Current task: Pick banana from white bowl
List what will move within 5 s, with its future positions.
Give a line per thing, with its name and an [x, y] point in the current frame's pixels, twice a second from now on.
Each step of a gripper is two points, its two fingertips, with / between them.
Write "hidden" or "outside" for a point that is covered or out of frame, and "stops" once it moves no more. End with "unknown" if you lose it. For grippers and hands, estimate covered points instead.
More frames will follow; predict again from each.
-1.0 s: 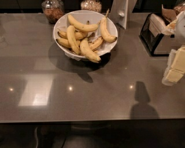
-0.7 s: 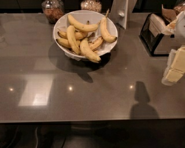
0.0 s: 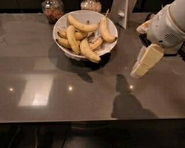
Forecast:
robot gripper with cream fingers: [135, 76]/[138, 29] [106, 66]/[115, 24] [94, 61]/[104, 22] [89, 59]/[101, 23] [85, 56]/[99, 25] [80, 53]/[97, 27] [78, 53]/[95, 30] [77, 56]/[94, 34] [76, 58]/[92, 38] [79, 58]/[93, 42] [82, 56]/[92, 45]

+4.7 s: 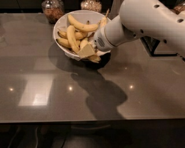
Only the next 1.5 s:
yellow banana: [89, 51] [90, 52] [91, 49] [93, 47]
robot gripper with cream fingers: [80, 57]/[93, 43] [82, 56]/[92, 46] [85, 54]/[93, 45] [87, 52]/[94, 43]

